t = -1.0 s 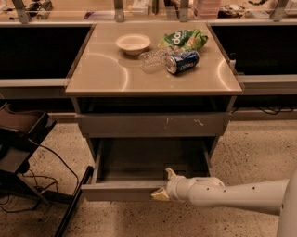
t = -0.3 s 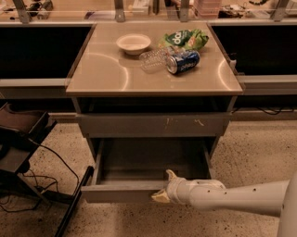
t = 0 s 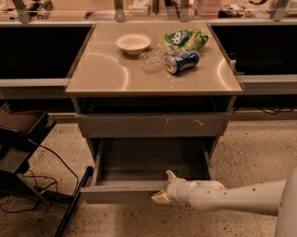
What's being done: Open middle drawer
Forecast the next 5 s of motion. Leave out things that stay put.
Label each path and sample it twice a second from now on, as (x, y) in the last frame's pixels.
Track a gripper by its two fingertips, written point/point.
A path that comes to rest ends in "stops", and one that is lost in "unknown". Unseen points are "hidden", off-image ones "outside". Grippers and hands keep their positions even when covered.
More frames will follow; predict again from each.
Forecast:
gray wooden drawer: (150, 168) (150, 170) (149, 172) (149, 173) (149, 174) (150, 174) (149, 175) (149, 176) (149, 176) (150, 178) (150, 179)
robot gripper: (167, 172)/(151, 198) (163, 178)/(152, 200) (162, 182)/(152, 202) (164, 186)/(155, 203) (167, 188)/(159, 204) (168, 189)/(160, 205) (168, 190)/(160, 206) (168, 191)/(160, 208) (168, 192)/(160, 209) (169, 196)/(160, 213) (169, 197)/(161, 213)

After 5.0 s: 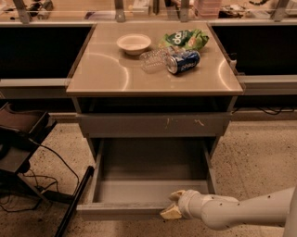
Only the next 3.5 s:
robot gripper: (169, 197)/(161, 213) (169, 199)/(161, 216) (169, 200)/(161, 217) (170, 201)/(161, 219) (171, 203)/(161, 220) (171, 206)/(162, 222) (172, 206)/(162, 222) (176, 200)/(162, 221)

